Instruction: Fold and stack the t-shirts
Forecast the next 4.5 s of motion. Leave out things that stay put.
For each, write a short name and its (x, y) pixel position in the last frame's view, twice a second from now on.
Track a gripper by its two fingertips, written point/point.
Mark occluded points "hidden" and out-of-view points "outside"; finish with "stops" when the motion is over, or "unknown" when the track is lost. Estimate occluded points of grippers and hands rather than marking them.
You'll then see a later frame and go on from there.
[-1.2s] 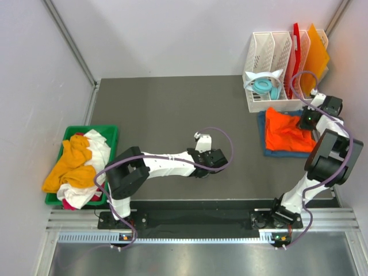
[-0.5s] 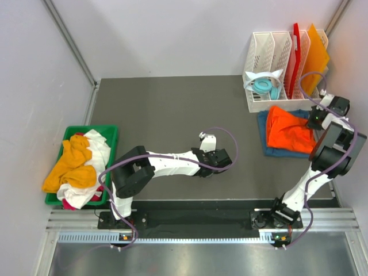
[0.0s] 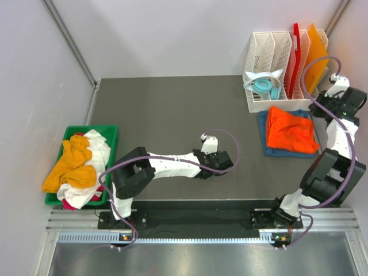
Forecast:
robot's left gripper: (197, 167)/(212, 168) (196, 169)/(211, 170) (196, 170)/(211, 172) (198, 171)/(213, 173) (195, 174)/(210, 175) (195, 175)/(210, 175) (195, 174)/(210, 175) (196, 174)/(211, 175) (195, 168)/(215, 169) (188, 162)/(208, 164)
robot's right gripper: (309, 107)/(309, 107) (302, 136)/(302, 136) (307, 146)/(307, 146) (307, 103)/(309, 104) (285, 114)/(286, 114) (267, 116)/(267, 116) (262, 128)/(262, 128) (267, 109)/(269, 108) (281, 110)/(301, 102) (280, 124)/(302, 115)

